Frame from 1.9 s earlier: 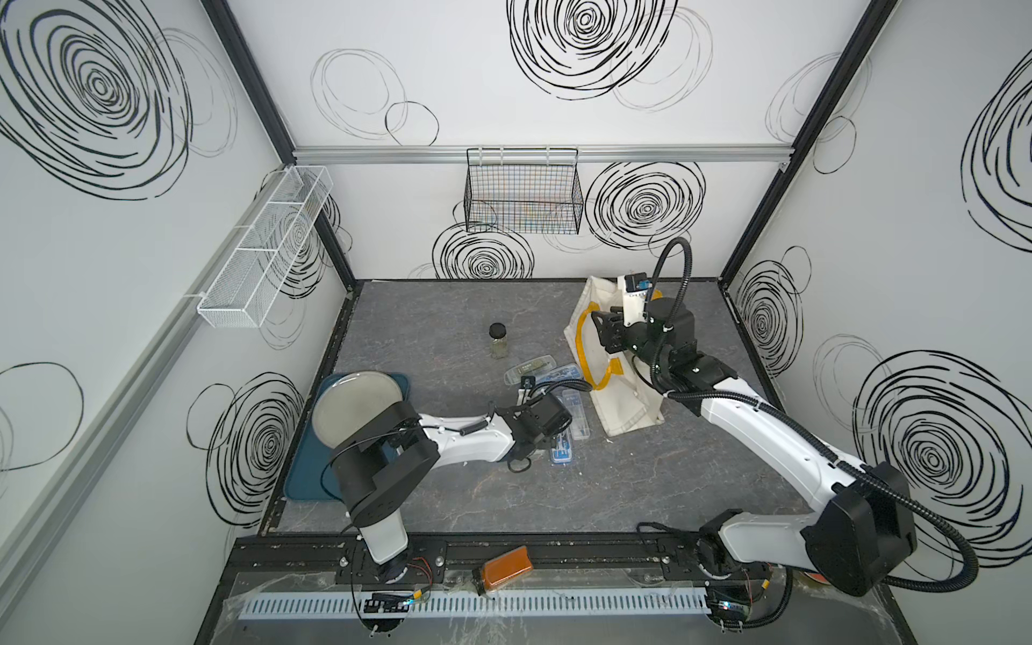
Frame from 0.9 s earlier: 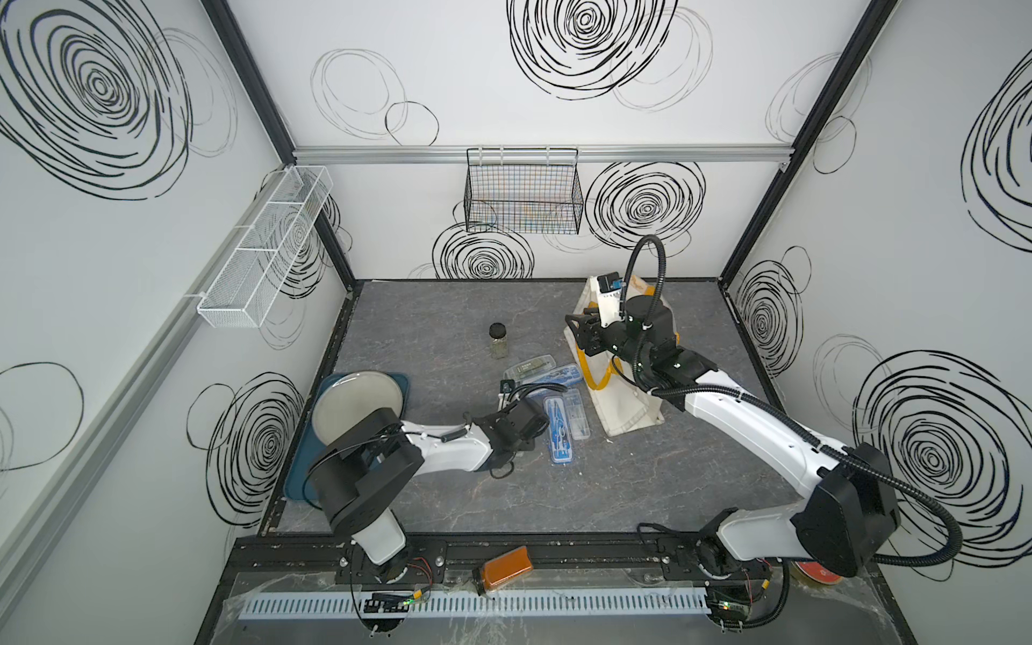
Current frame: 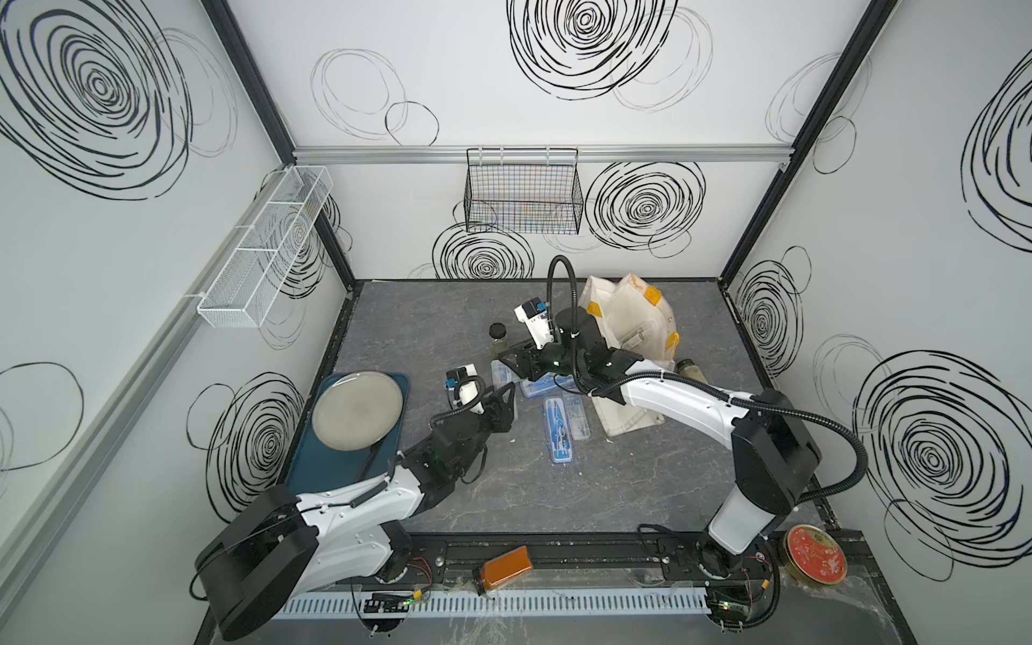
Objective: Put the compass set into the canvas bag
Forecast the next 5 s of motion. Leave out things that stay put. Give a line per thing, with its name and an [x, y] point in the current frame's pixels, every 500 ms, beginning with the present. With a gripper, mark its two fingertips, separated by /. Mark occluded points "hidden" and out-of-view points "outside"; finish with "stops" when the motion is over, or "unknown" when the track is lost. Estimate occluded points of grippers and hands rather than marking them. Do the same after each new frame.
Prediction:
clear grey compass case: [501, 385] [500, 384] [500, 384] [512, 375] [576, 317] [630, 321] hidden [632, 340] [632, 340] hidden hidden
robot's left gripper: [498, 386]/[513, 384] [496, 385]/[511, 383] [495, 385]/[510, 384] [488, 387]/[521, 384] [493, 384]/[528, 382] [504, 387]/[541, 386] [510, 392]/[547, 393] [525, 404]/[565, 410] [540, 433]/[577, 452] [528, 432]/[565, 446] [516, 425]/[550, 432]
robot's right gripper: [499, 356]/[511, 349] [493, 358]/[502, 354] [491, 365]/[496, 362] [498, 359]/[503, 357] [582, 277]/[588, 275] [628, 284]/[635, 284] [619, 313]/[628, 314] [621, 294]/[637, 295] [612, 304]/[630, 303] [600, 310]/[619, 308] [548, 327]/[565, 321]

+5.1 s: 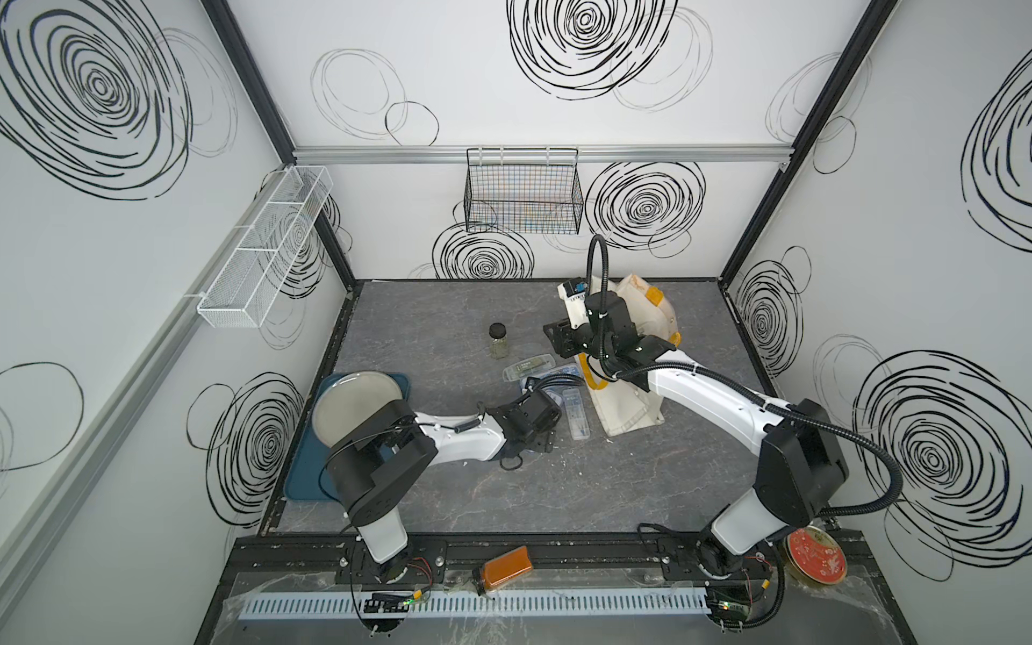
bright blue compass case: [545, 413] [543, 411] [538, 413] [515, 415] [494, 395] [495, 386] [497, 384] [498, 384] [521, 342] [603, 276] [633, 320]
robot's left gripper: [517, 425]/[549, 433] [519, 425]/[546, 434] [520, 426]/[541, 433] [496, 434]/[517, 439] [479, 414]/[500, 414] [485, 409]/[505, 408] [488, 406]/[509, 405] [481, 405]/[518, 405] stops
robot's right gripper: [546, 328]/[563, 322] [549, 318]/[567, 314] [545, 316]/[562, 311] [531, 326]/[547, 322] [510, 339]/[526, 336] [492, 366]/[504, 365] [493, 368]/[499, 368] [495, 367]/[499, 367] [516, 325]/[520, 325] [607, 254]/[614, 254] [631, 302]/[640, 303]

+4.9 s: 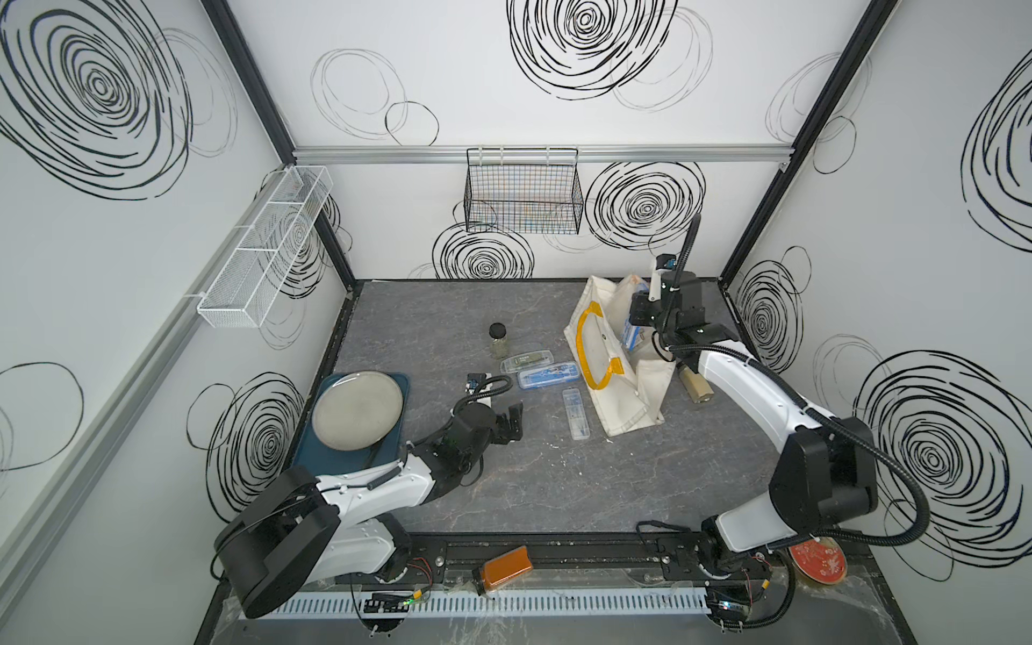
bright blue compass case: [635, 318] [622, 337] [621, 340] [621, 340] [621, 340] [621, 340] hidden hidden hidden hidden [621, 340]
clear slim compass case: [576, 414] [576, 414] [576, 414] [576, 414] hidden hidden [524, 397] [526, 379] [527, 376] [530, 376] [588, 327]
robot's left gripper: [484, 404]/[522, 406] [506, 407]/[545, 415] [548, 410]/[587, 425] [559, 418]/[595, 435] [545, 414]/[568, 420] [538, 418]/[554, 422] [513, 409]/[530, 412] [518, 391]/[535, 393] [520, 390]/[537, 392] [510, 389]/[546, 393] [499, 387]/[536, 390]
robot's right gripper: [634, 296]/[643, 297] [618, 309]/[633, 310] [624, 301]/[648, 303] [645, 307]/[675, 312] [637, 308]/[667, 311] [600, 311]/[628, 310] [545, 333]/[567, 327] [519, 352]/[532, 349] [517, 354]/[521, 353] [521, 353]/[526, 352] [576, 300]/[582, 300]

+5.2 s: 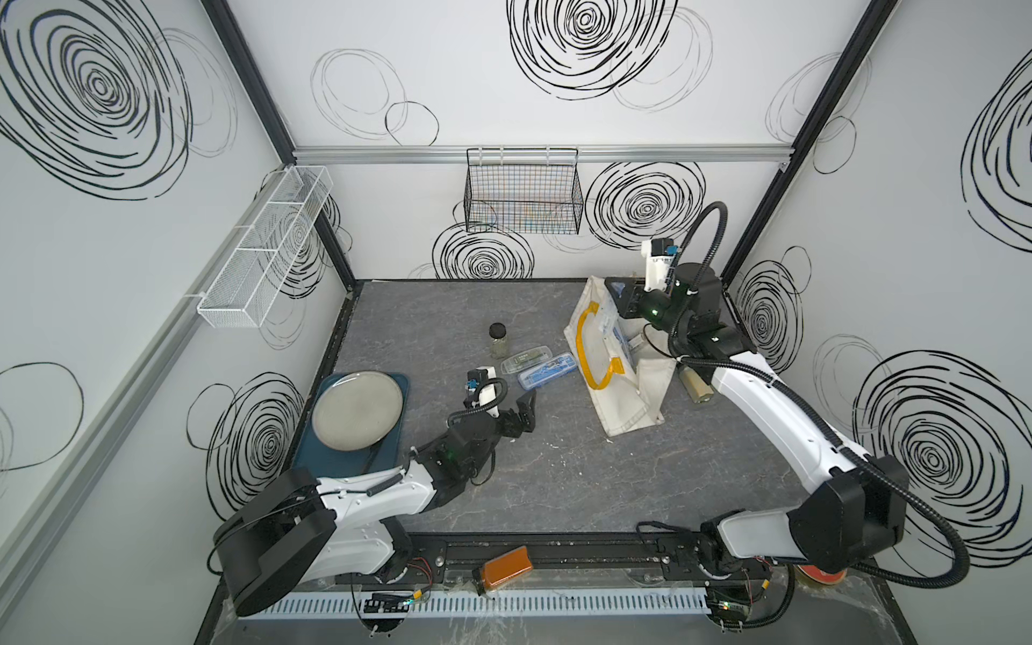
clear slim compass case: [609, 308] [626, 318] [626, 337] [627, 342] [627, 342] [627, 342] [627, 342] [627, 342] hidden hidden hidden
light blue compass case: [547, 371] [547, 371] [547, 371] [547, 371] [547, 371] [547, 371] [548, 371] [549, 374] [541, 380] [529, 381] [522, 361]
robot's left gripper: [497, 388]/[534, 391] [495, 392]/[532, 393] [500, 393]/[538, 397] [500, 385]/[538, 395] [517, 375]/[550, 392] [519, 374]/[550, 391] [528, 374]/[554, 390] [533, 380]/[550, 391] [525, 390]/[541, 400] [508, 400]/[526, 409] [504, 375]/[525, 380]
robot's right gripper: [606, 281]/[612, 281] [632, 301]/[639, 301] [622, 324]/[632, 324] [620, 306]/[641, 306] [618, 316]/[639, 316] [616, 316]/[637, 316] [615, 317]/[636, 317] [613, 315]/[633, 315] [608, 316]/[628, 315] [572, 319]/[591, 316] [527, 333]/[548, 329]

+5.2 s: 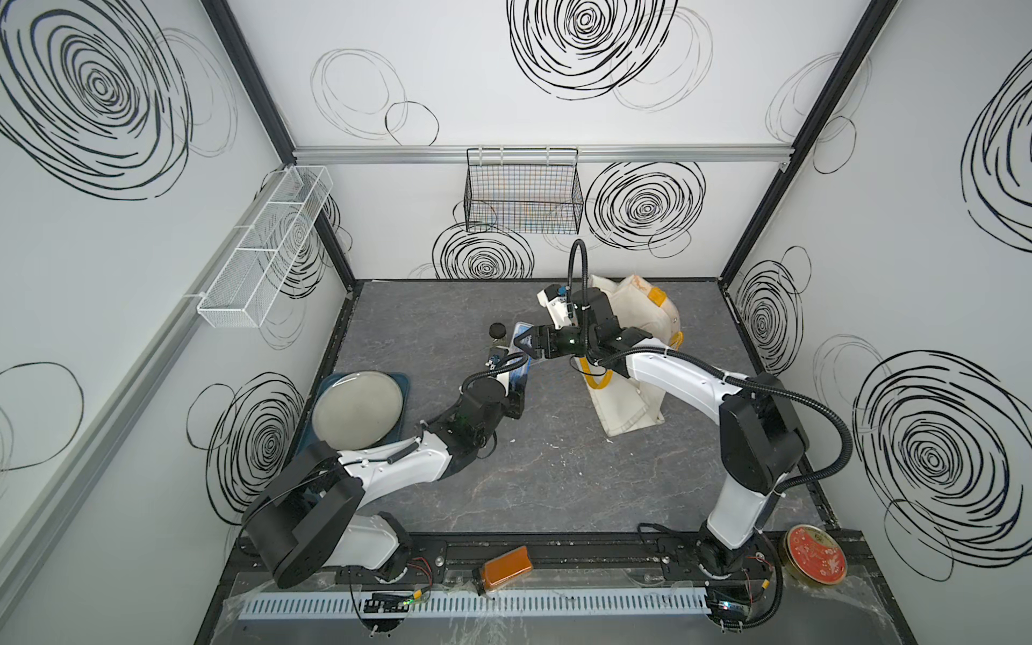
light blue compass case: [519, 353] [520, 351] [522, 350] [526, 349] [568, 317] [624, 296] [629, 325] stops
robot's left gripper: [505, 372]/[526, 377] [508, 368]/[530, 373] [511, 368]/[534, 374] [506, 366]/[543, 376] [497, 377]/[534, 388] [499, 387]/[536, 397] [514, 364]/[551, 376] [524, 356]/[557, 370] [526, 345]/[558, 356] [521, 363]/[554, 374] [527, 376]/[548, 383]
robot's right gripper: [515, 342]/[534, 339] [506, 345]/[516, 344] [509, 344]/[515, 344] [510, 344]/[515, 344] [544, 307]/[549, 306] [632, 263]/[640, 263] [623, 316]/[636, 317] [620, 302]/[646, 303] [624, 303]/[652, 303] [616, 303]/[643, 302] [600, 309]/[626, 306]

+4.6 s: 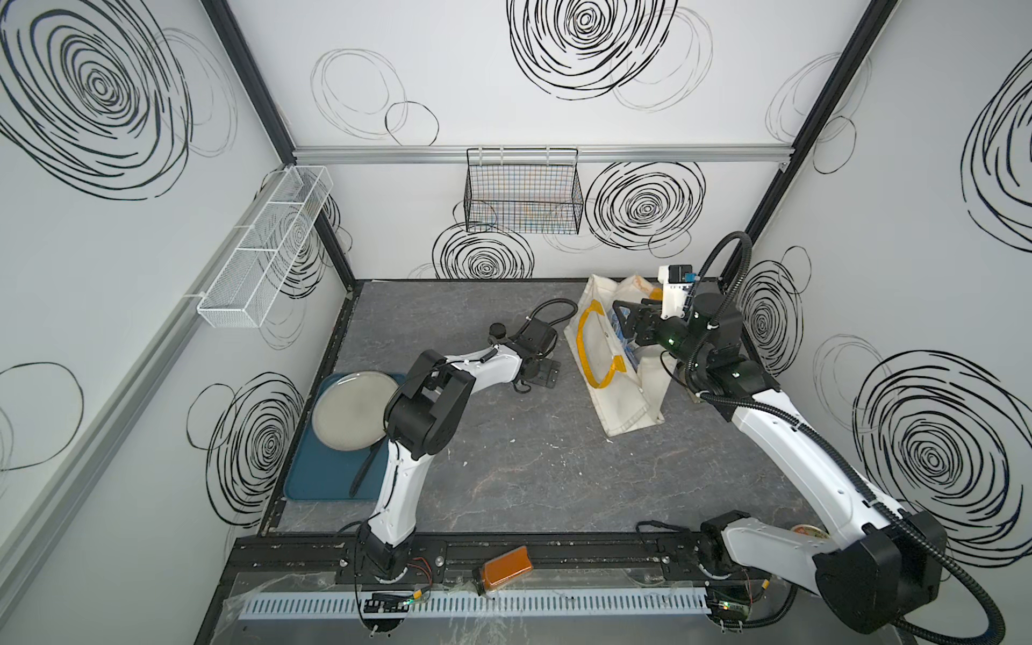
clear greenish compass case: hidden hidden hidden [527, 372] [526, 359] [527, 357] [530, 354] [536, 351] [611, 302] [646, 324] [639, 335]
robot's left gripper: [520, 367]/[553, 377] [528, 376]/[547, 383] [517, 394]/[533, 401] [507, 392]/[525, 397] [517, 375]/[535, 380] [521, 377]/[539, 381] [520, 377]/[539, 382] [510, 372]/[545, 381] [472, 377]/[510, 380] [452, 380]/[491, 379] [423, 384]/[464, 376]
robot's right gripper: [614, 304]/[642, 302] [598, 310]/[624, 307] [572, 318]/[598, 313] [559, 316]/[584, 312] [522, 338]/[543, 333] [519, 331]/[529, 330] [520, 332]/[526, 331] [523, 327]/[528, 326] [616, 258]/[622, 258] [641, 294]/[648, 295] [627, 304]/[648, 307]

